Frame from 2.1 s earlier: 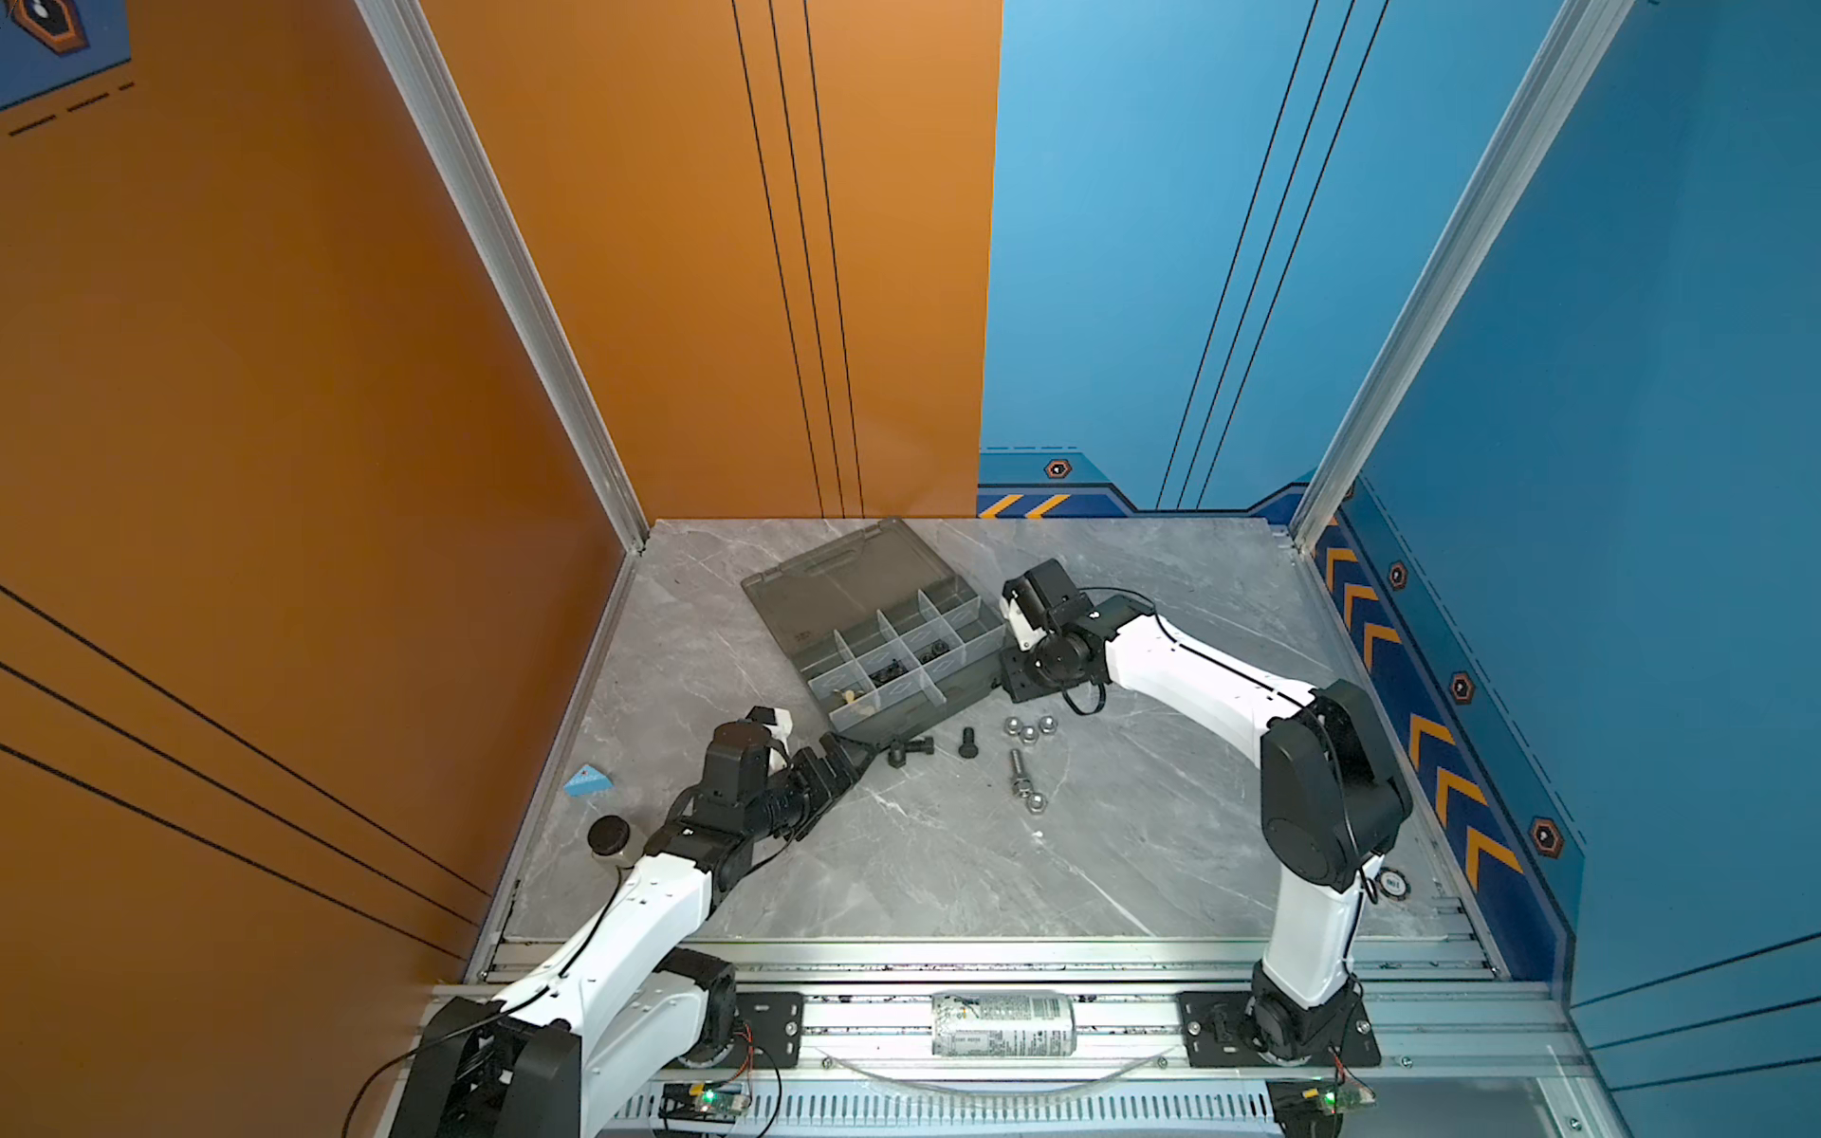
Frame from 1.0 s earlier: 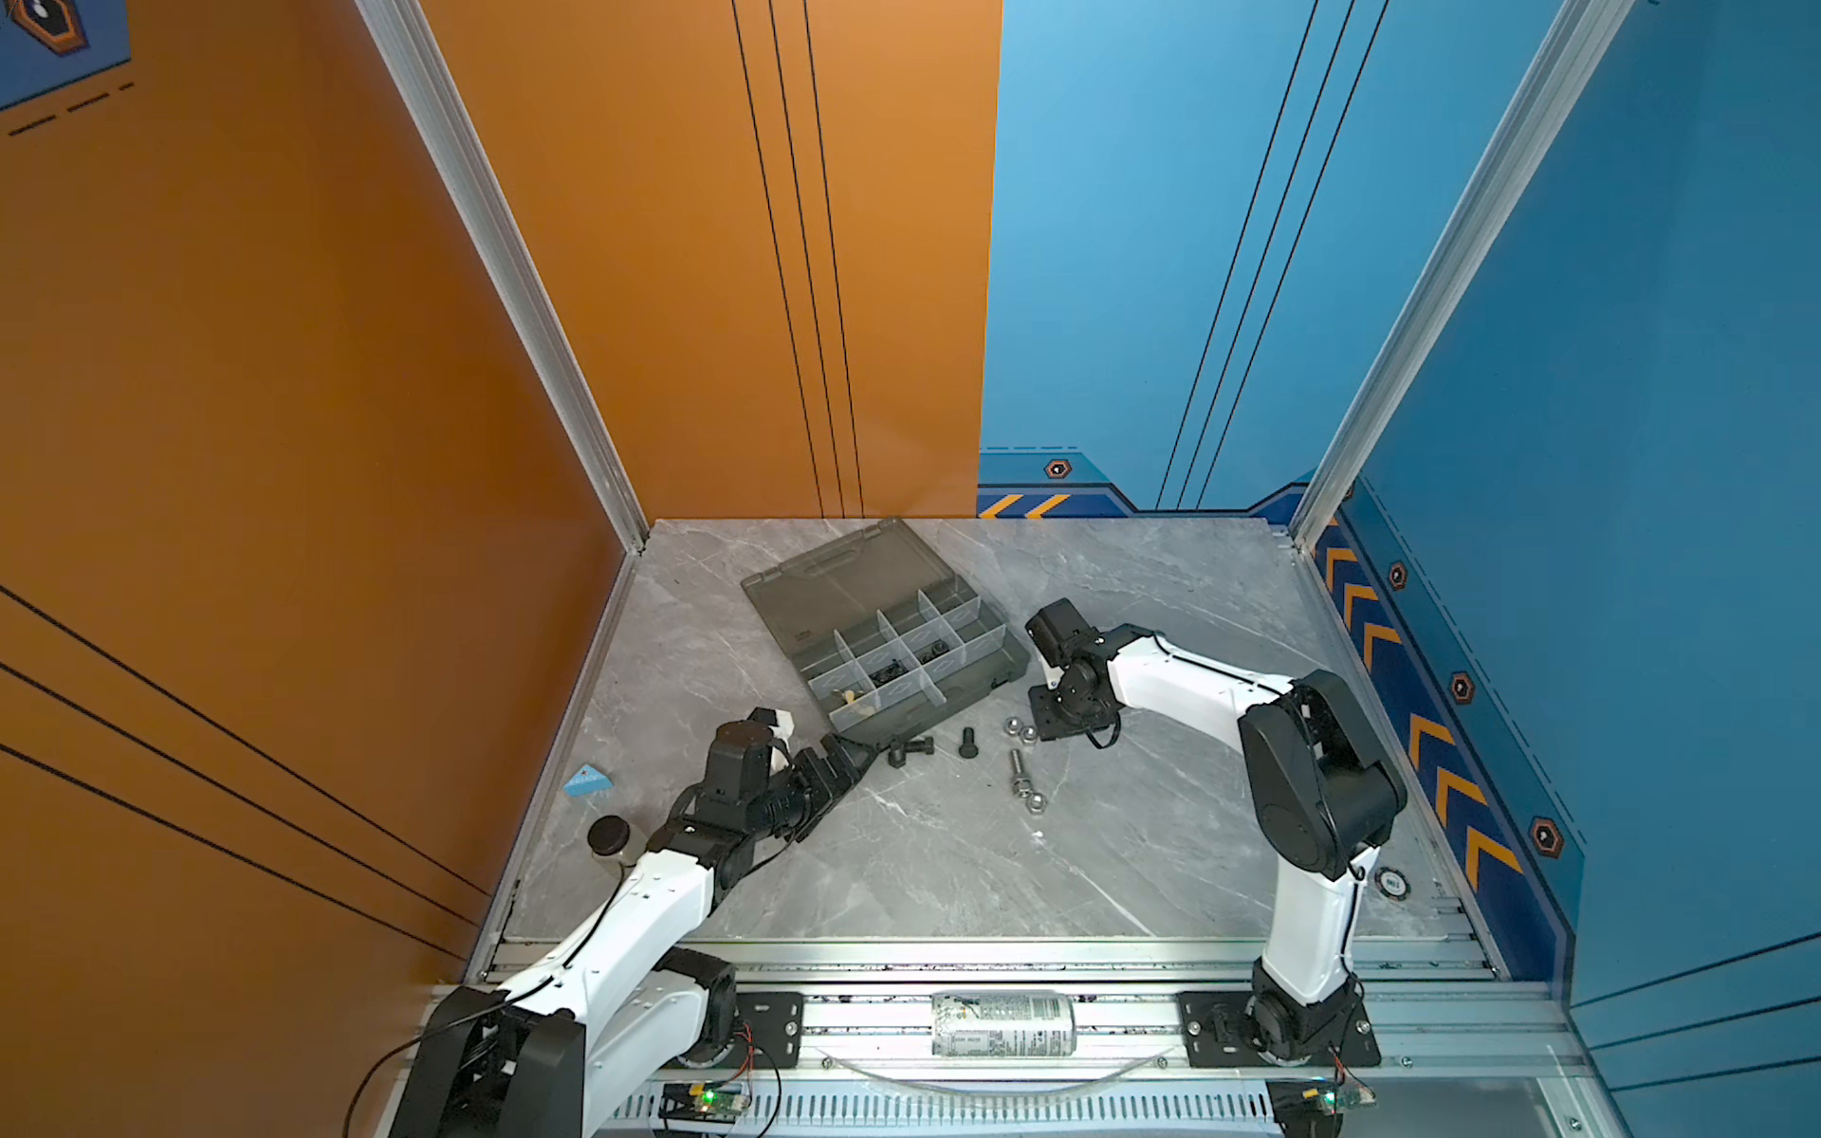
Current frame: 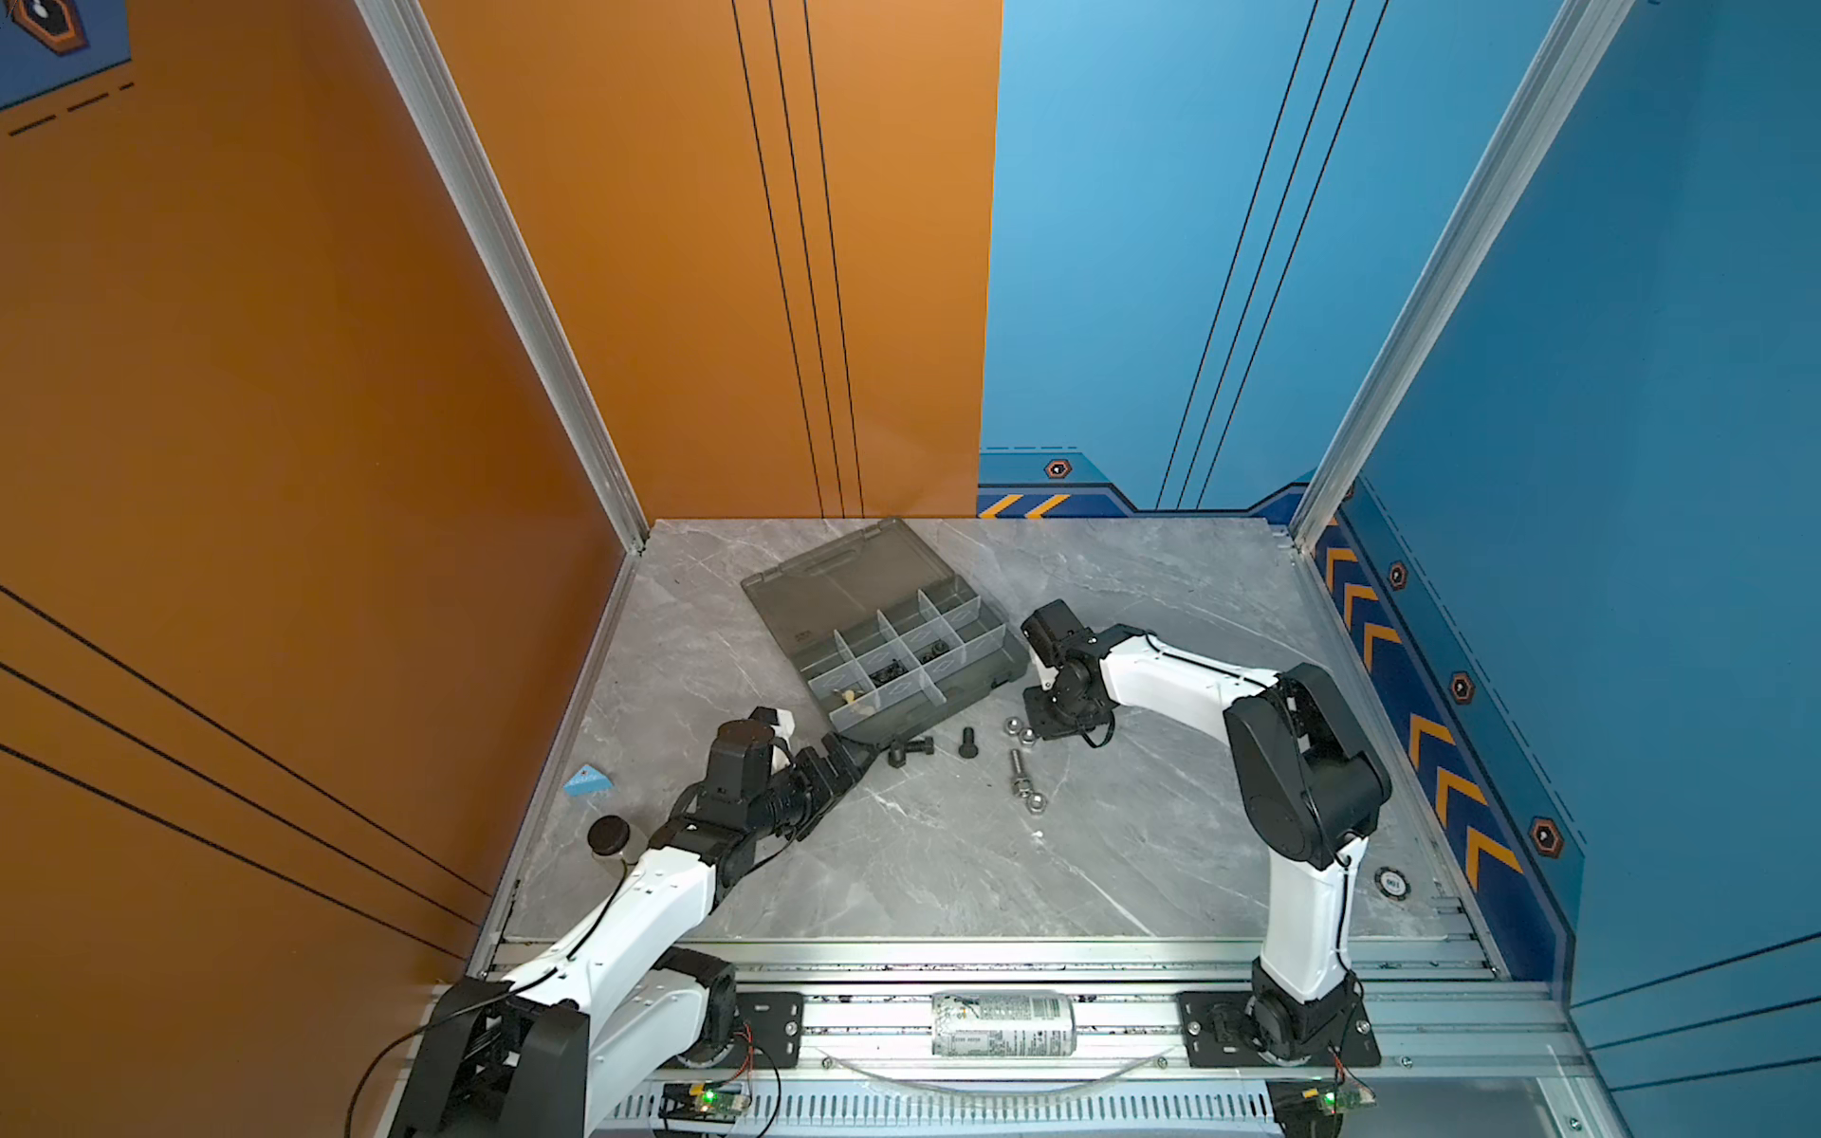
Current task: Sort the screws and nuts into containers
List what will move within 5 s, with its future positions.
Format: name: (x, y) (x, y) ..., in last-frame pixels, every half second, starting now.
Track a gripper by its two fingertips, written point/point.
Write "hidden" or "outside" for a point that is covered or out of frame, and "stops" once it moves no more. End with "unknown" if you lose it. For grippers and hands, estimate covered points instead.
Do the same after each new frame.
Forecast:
robot's right gripper: (1042, 729)/(1058, 726) (1039, 715)/(1053, 712) (1004, 626)/(1018, 622) (970, 616)/(983, 614) (964, 623)/(981, 621) (964, 637)/(988, 634) (1009, 705)/(1038, 699) (1023, 745)/(1052, 738) stops

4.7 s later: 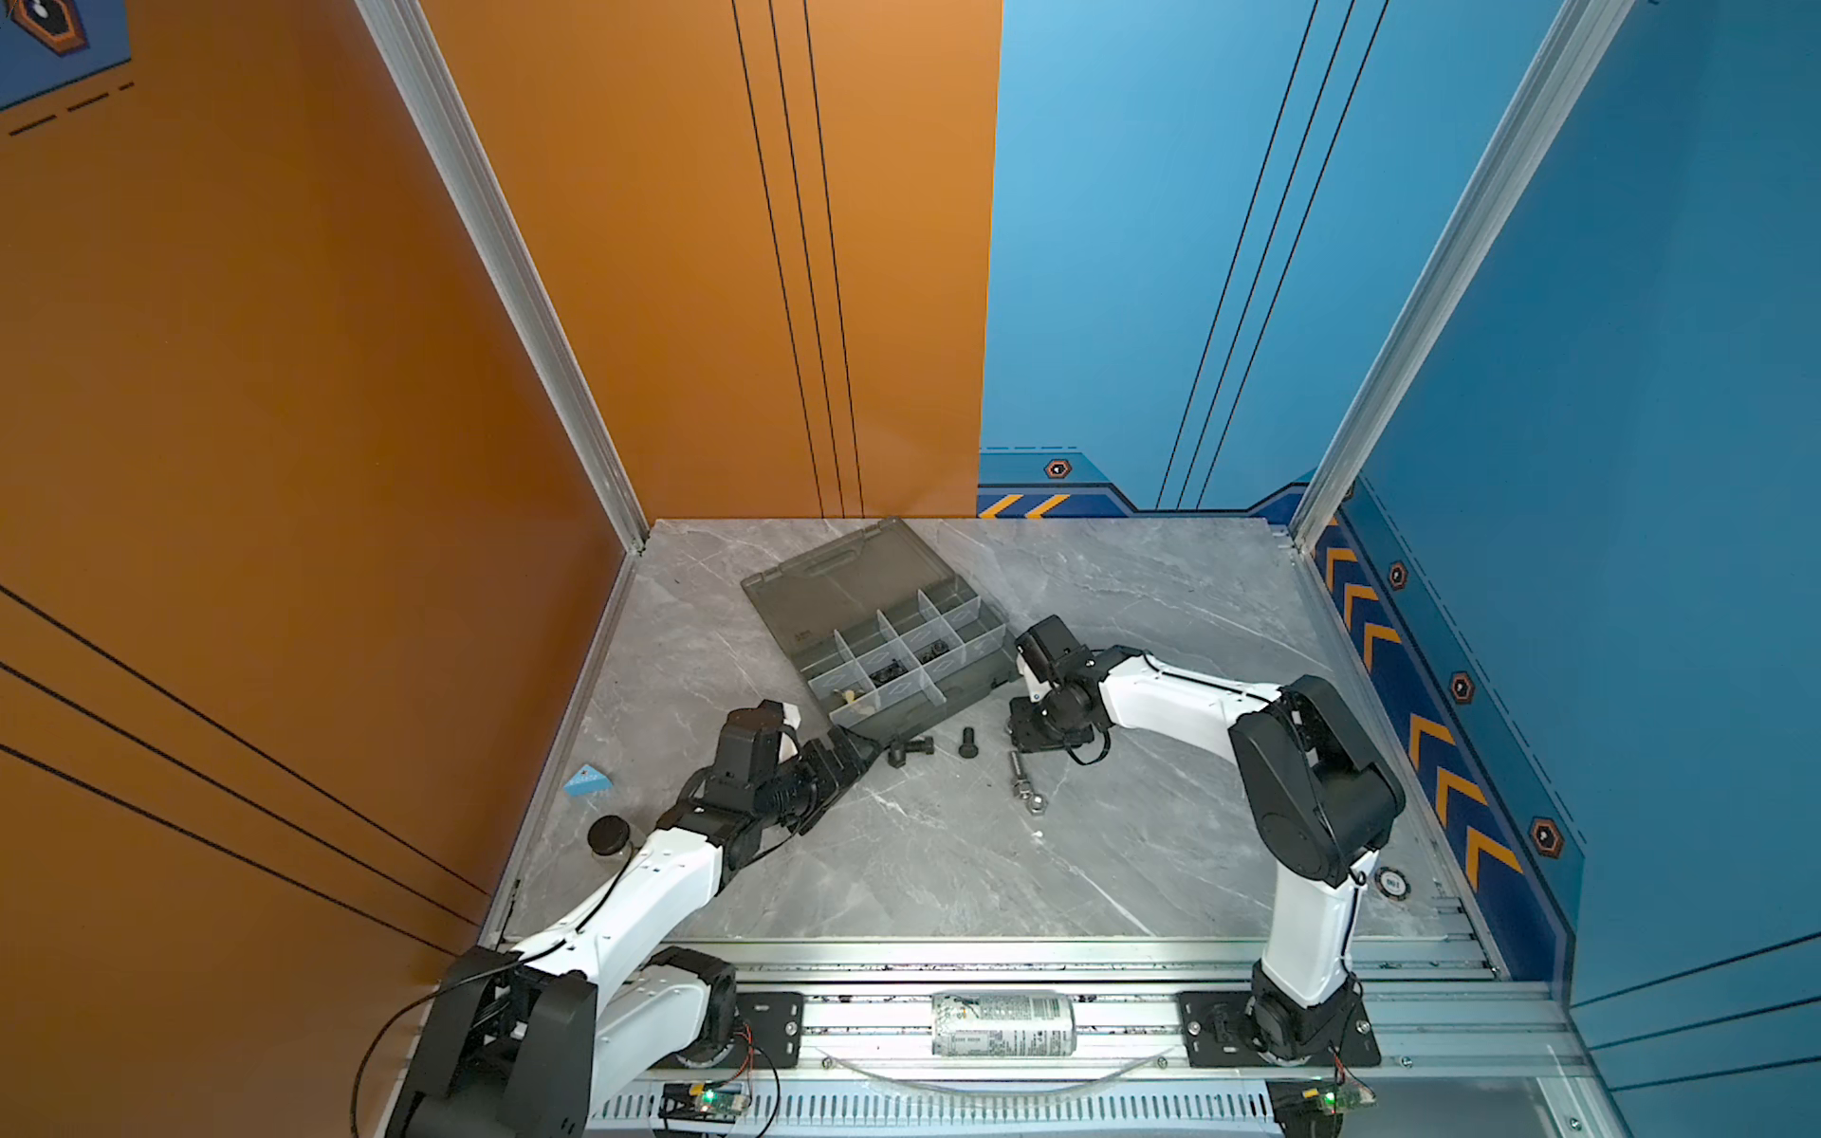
robot's right gripper: (1014, 741)/(1038, 739) (1017, 738)/(1038, 736) (1022, 737)/(1036, 734) (1023, 707)/(1037, 705) (985, 604)/(999, 602) (972, 613)/(985, 611) (962, 622)/(987, 616) (984, 635)/(1013, 628) (1000, 716)/(1028, 708) stops

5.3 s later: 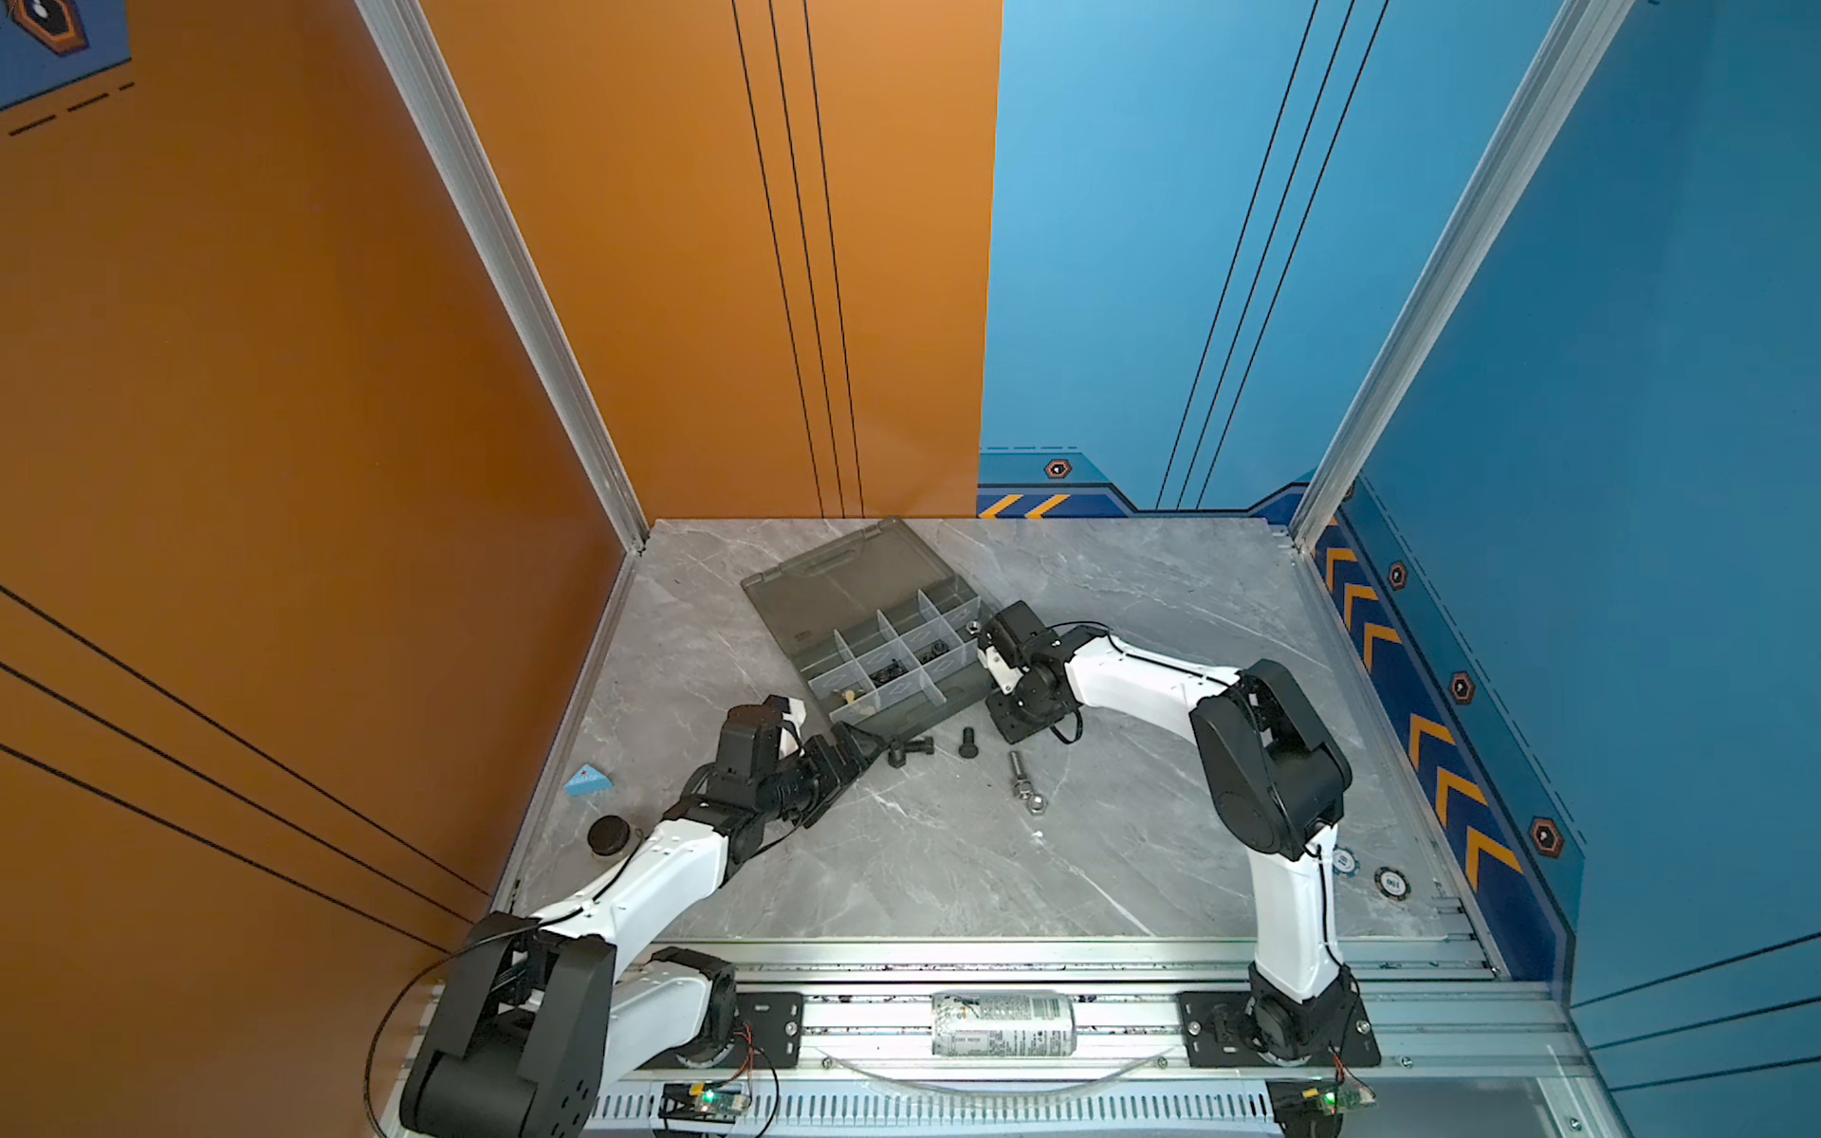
robot's right gripper: (1002, 729)/(1022, 719) (1002, 727)/(1019, 719) (1004, 724)/(1017, 718) (995, 710)/(1007, 704) (964, 612)/(977, 607) (960, 618)/(972, 614) (962, 623)/(985, 616) (992, 639)/(1018, 630) (1024, 767)/(1051, 755) (1021, 788)/(1050, 774) (1015, 805)/(1046, 794)

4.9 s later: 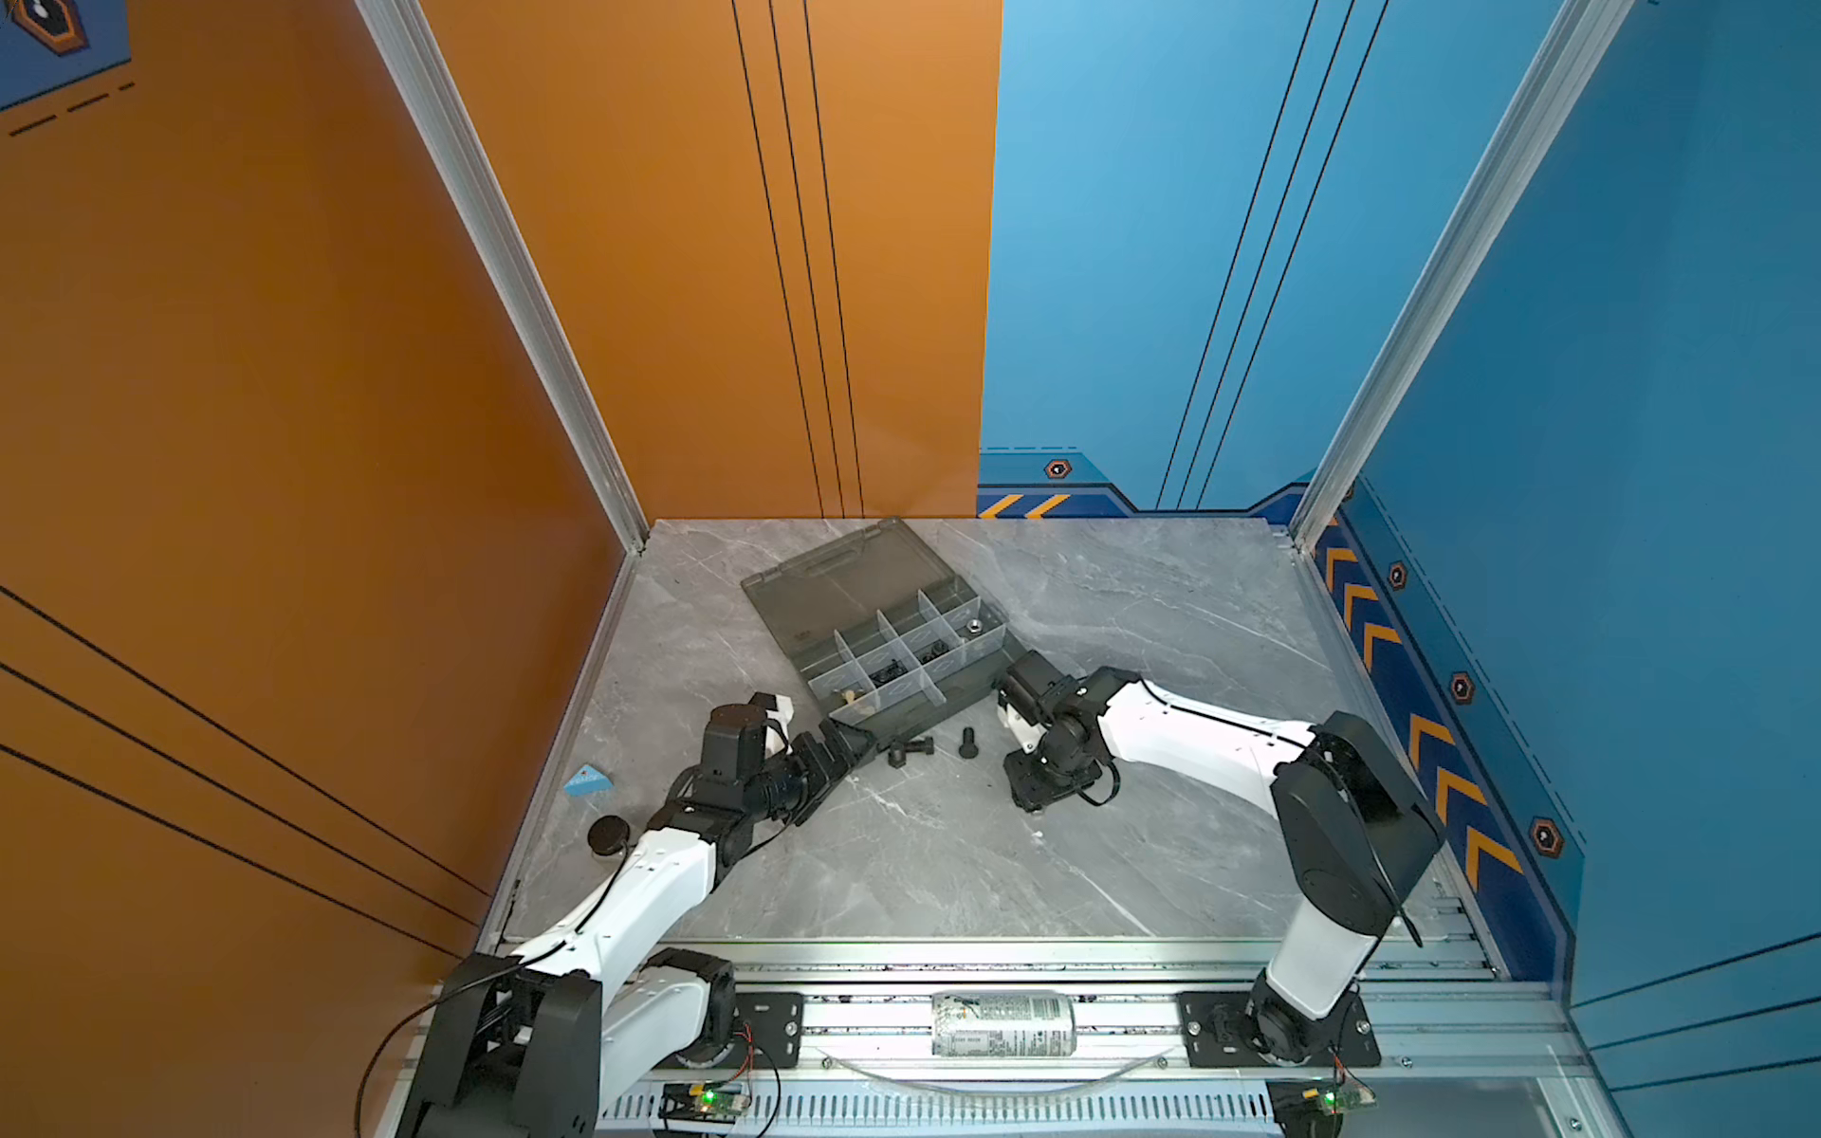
robot's right gripper: (1017, 801)/(1047, 789) (1009, 798)/(1041, 788) (1005, 798)/(1035, 789) (1012, 798)/(1035, 790) (1018, 794)/(1033, 788) (1028, 739)/(1044, 735) (987, 624)/(1002, 621) (961, 613)/(976, 611) (956, 619)/(982, 615) (978, 605)/(1009, 602) (1023, 721)/(1056, 720)

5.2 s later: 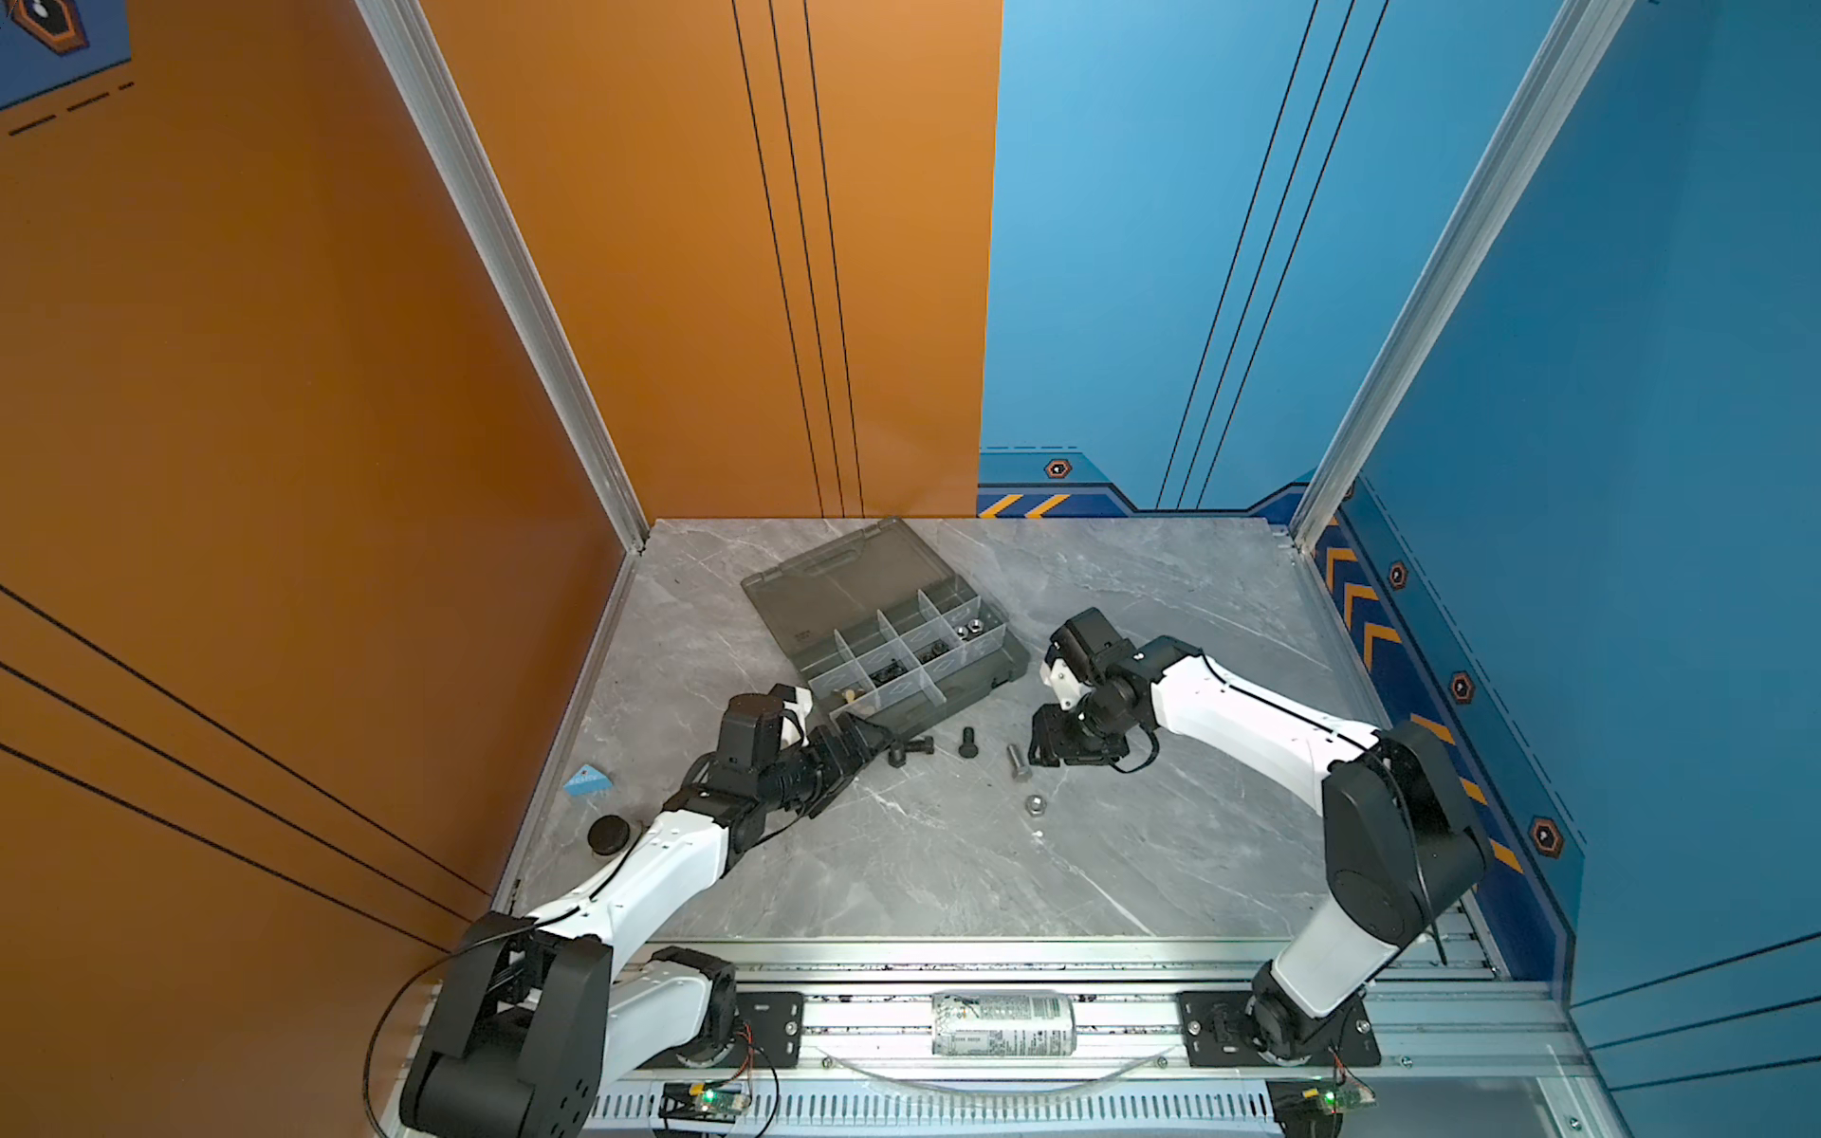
robot's right gripper: (1031, 761)/(1065, 760) (1017, 796)/(1052, 792) (1018, 807)/(1052, 802) (1019, 812)/(1052, 807) (1020, 815)/(1052, 809) (1016, 812)/(1045, 804) (1017, 813)/(1040, 805) (1023, 812)/(1038, 807) (1015, 744)/(1030, 741) (987, 604)/(999, 603) (972, 608)/(985, 608)

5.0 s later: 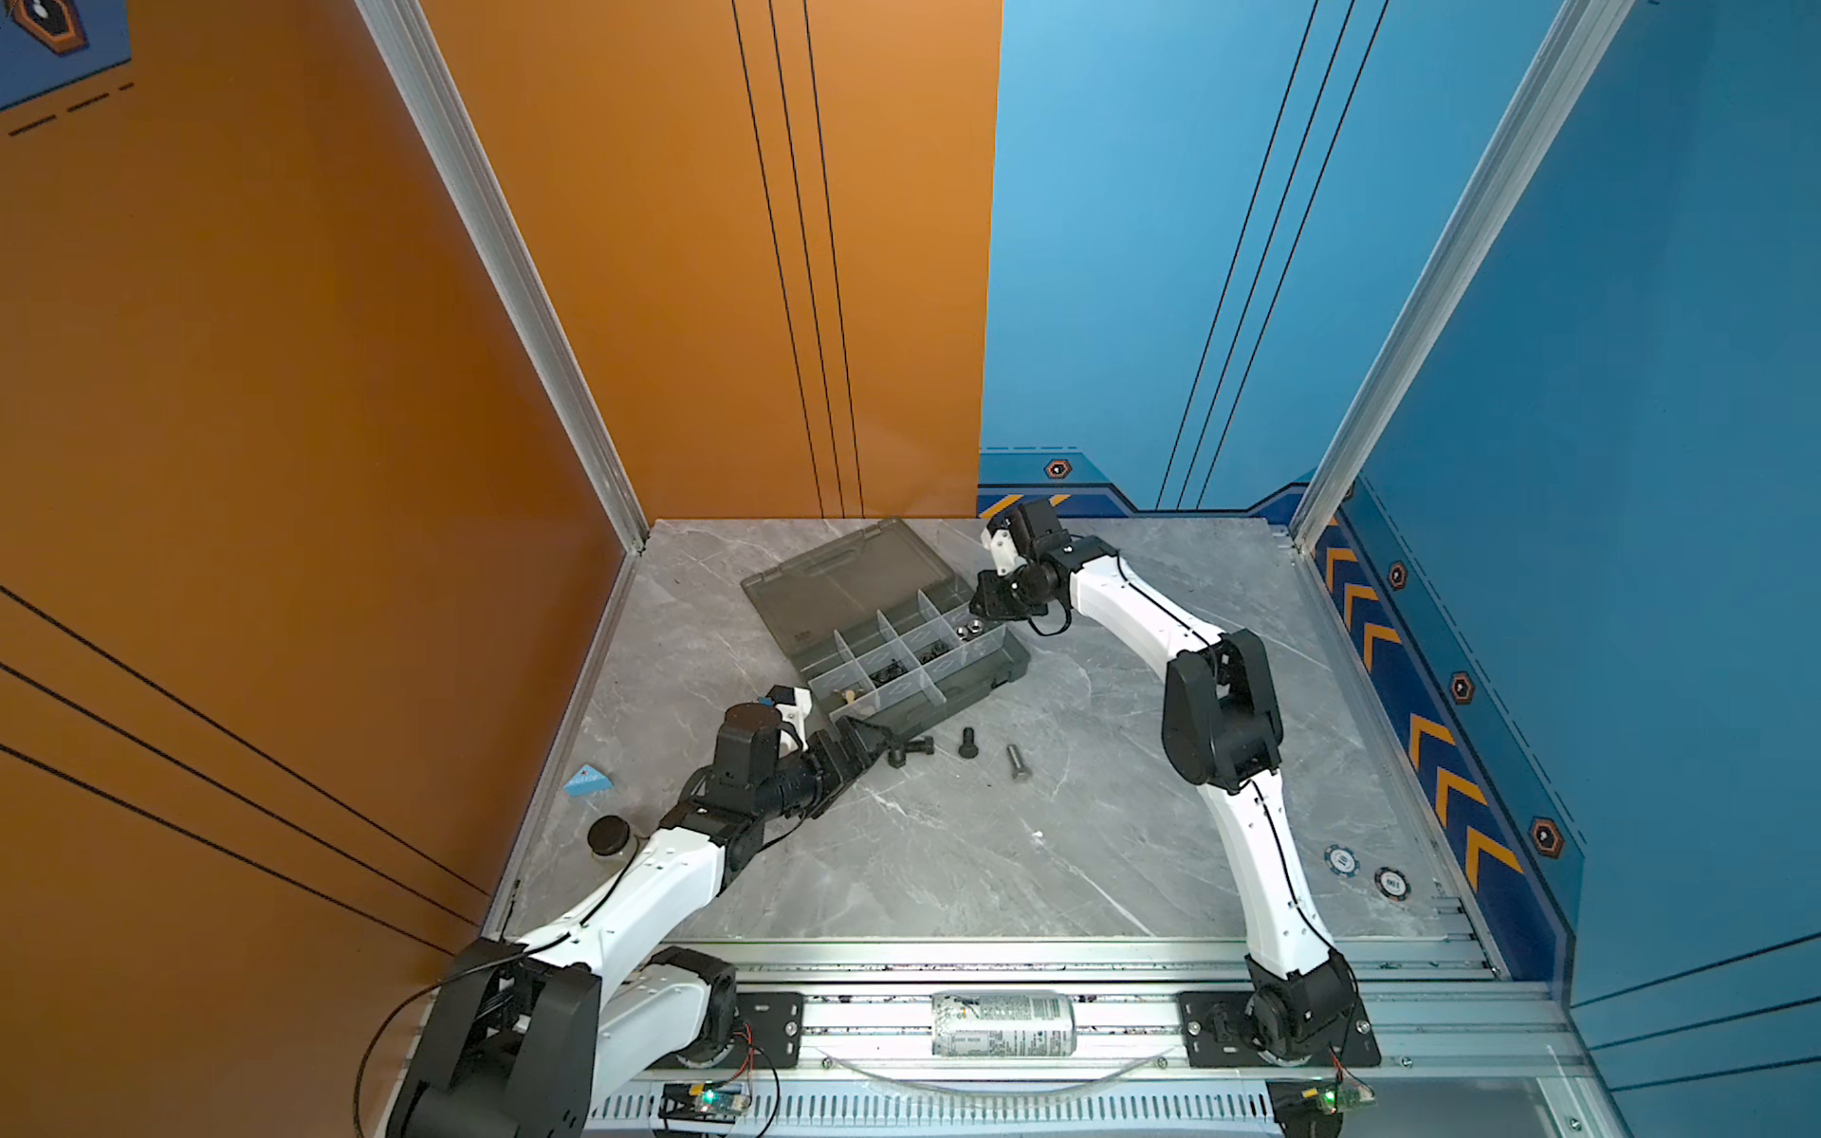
robot's right gripper: (972, 608)/(985, 608) (961, 617)/(984, 615) (969, 629)/(992, 619) (973, 702)/(994, 689) (940, 740)/(959, 725) (912, 751)/(931, 734) (908, 750)/(926, 734) (909, 758)/(927, 743) (913, 758)/(926, 747) (918, 758)/(928, 750) (939, 736)/(949, 727)

